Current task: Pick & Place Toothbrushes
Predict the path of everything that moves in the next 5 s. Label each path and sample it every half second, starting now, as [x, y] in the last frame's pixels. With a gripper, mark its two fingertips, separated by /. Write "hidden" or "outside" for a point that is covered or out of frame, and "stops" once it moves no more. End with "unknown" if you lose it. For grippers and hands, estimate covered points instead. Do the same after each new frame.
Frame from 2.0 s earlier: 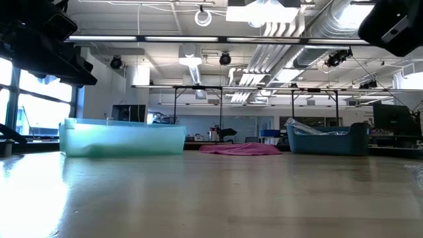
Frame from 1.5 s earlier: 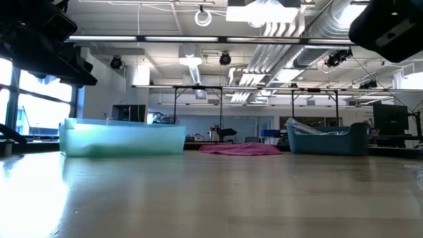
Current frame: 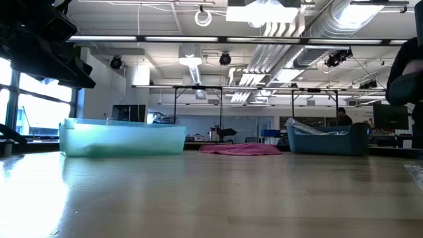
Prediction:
wrapped green toothbrush: hidden hidden [397, 186] [390, 119] [375, 28] [256, 30] [235, 28] [214, 26] [193, 24] [176, 32] [176, 30]
wrapped green toothbrush: [420, 178] [412, 185] [350, 180] [344, 175] stops
robot's left gripper: [92, 84]/[74, 77] [92, 84]/[74, 77] [92, 84]/[74, 77] [91, 85]/[74, 77] [92, 84]/[76, 75] [92, 84]/[76, 74] [92, 84]/[76, 74] [115, 67]/[109, 57] [123, 36]/[118, 23] [129, 22]/[123, 11] [140, 16]/[133, 5]
robot's right gripper: outside outside outside outside [382, 44]/[382, 44] [275, 46]/[275, 46] [224, 48]/[224, 48] [213, 59]/[213, 59] [197, 32]/[197, 32] [180, 38]/[180, 38] [179, 36]/[179, 37]

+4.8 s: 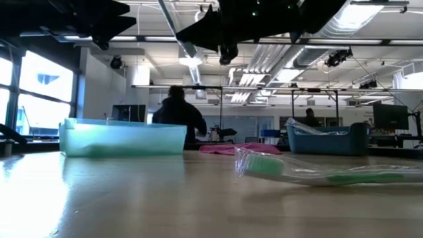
wrapped green toothbrush: [176, 30] [176, 30] [174, 33] [175, 34] [176, 34] [176, 35] [176, 40] [149, 51] [122, 62] [113, 71] [110, 91]
robot's left gripper: [135, 19]/[129, 8] [144, 12]/[137, 0] [155, 8]/outside [170, 11]/outside [170, 8]/[169, 2] [170, 8]/[169, 5] [170, 10]/[169, 8] [156, 19]/[156, 18] [127, 46]/[128, 45] [121, 49]/[122, 48] [123, 78]/[123, 78]
robot's right gripper: [179, 36]/[179, 36] [179, 37]/[180, 37] [180, 42]/[180, 42] [181, 44]/[181, 44] [181, 45]/[181, 45] [181, 45]/[181, 45] [179, 40]/[182, 48] [195, 30]/[198, 44] [195, 35]/[198, 47] stops

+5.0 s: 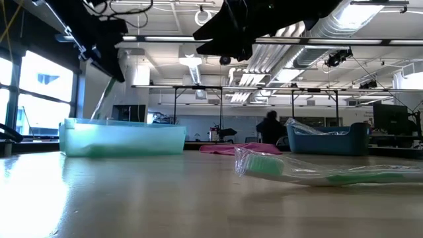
wrapped green toothbrush: [110, 91] [110, 120] [110, 136] [110, 142] [110, 147] stops
robot's left gripper: [123, 78]/[123, 78] [125, 113]/[125, 113] [124, 124]/[125, 124] [133, 121]/[137, 120] [130, 111]/[133, 110] [124, 101]/[125, 99] [124, 101]/[124, 100] [114, 76]/[111, 72] [99, 62]/[92, 57] [99, 65]/[91, 60] [98, 65]/[91, 61]
robot's right gripper: [195, 37]/[199, 50] [196, 39]/[200, 52] [197, 44]/[202, 56] [197, 44]/[202, 56] [198, 46]/[203, 57] [198, 47]/[203, 57] [198, 47]/[203, 57] [200, 46]/[204, 60] [242, 53]/[241, 66] [350, 58]/[330, 82] [376, 104]/[356, 117]

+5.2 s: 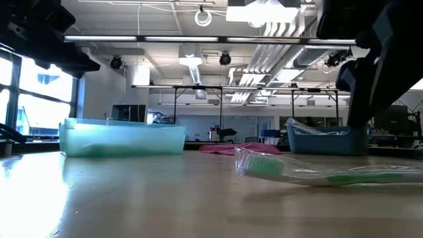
wrapped green toothbrush: [344, 175] [344, 175] [345, 175] [338, 169] [332, 164] [300, 114] [257, 74] [221, 44] [210, 28] [206, 26] [203, 27]
robot's left gripper: [98, 67]/[90, 62] [95, 72]/[88, 68] [95, 72]/[88, 68] [96, 72]/[88, 68] [95, 72]/[88, 68] [95, 72]/[88, 68] [96, 71]/[89, 66] [107, 41]/[101, 34] [127, 29]/[123, 22] [148, 23]/[143, 15] [164, 11]/[159, 2]
robot's right gripper: [371, 110]/[352, 127] [399, 173]/[370, 178] [384, 195]/[366, 189] [355, 185]/[349, 182] [348, 176]/[346, 175] [323, 122]/[322, 123] [267, 74]/[267, 75] [231, 55]/[231, 56] [218, 38]/[218, 39] [212, 22]/[212, 23] [199, 31]/[199, 32]

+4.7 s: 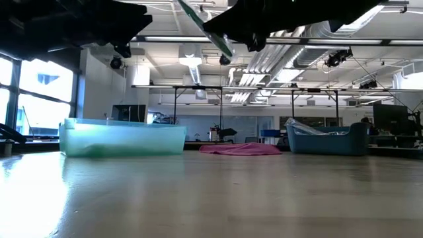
wrapped green toothbrush: [204, 26] [202, 28] [200, 30] [198, 32] [198, 32] [199, 33] [199, 34] [185, 51] [159, 69] [136, 78] [125, 89]
robot's left gripper: [150, 17]/[145, 9] [167, 7]/outside [172, 6]/outside [180, 10]/[175, 1] [179, 10]/[176, 3] [178, 8]/[177, 6] [178, 10]/[178, 9] [175, 23]/[175, 23] [153, 62]/[153, 62] [137, 55]/[137, 55] [131, 78]/[131, 78]
robot's right gripper: [206, 28]/[206, 29] [199, 32]/[200, 33] [200, 33]/[200, 34] [200, 35]/[200, 36] [200, 35]/[200, 36] [200, 36]/[201, 37] [200, 23]/[204, 35] [227, 20]/[232, 36] [227, 43]/[233, 57] [227, 45]/[233, 59] [229, 48]/[235, 61]

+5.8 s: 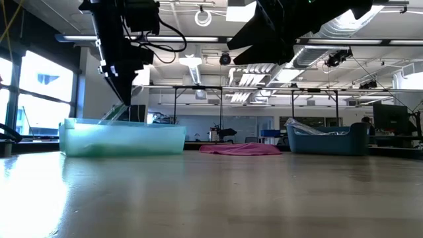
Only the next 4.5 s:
wrapped green toothbrush: [118, 112] [118, 126] [118, 140] [118, 145] stops
robot's left gripper: [125, 103]/[127, 105] [137, 100]/[140, 102] [148, 97]/[151, 98] [155, 94]/[158, 95] [158, 93]/[160, 94] [161, 92]/[162, 92] [163, 91]/[163, 91] [163, 91]/[163, 91] [159, 95]/[159, 95] [141, 67]/[141, 67]
robot's right gripper: [229, 48]/[235, 62] [229, 48]/[235, 62] [229, 49]/[235, 62] [229, 49]/[236, 62] [232, 55]/[233, 58] [233, 56]/[233, 56] [233, 56]/[233, 56] [232, 56]/[232, 56] [232, 55]/[232, 55] [239, 45]/[239, 45]

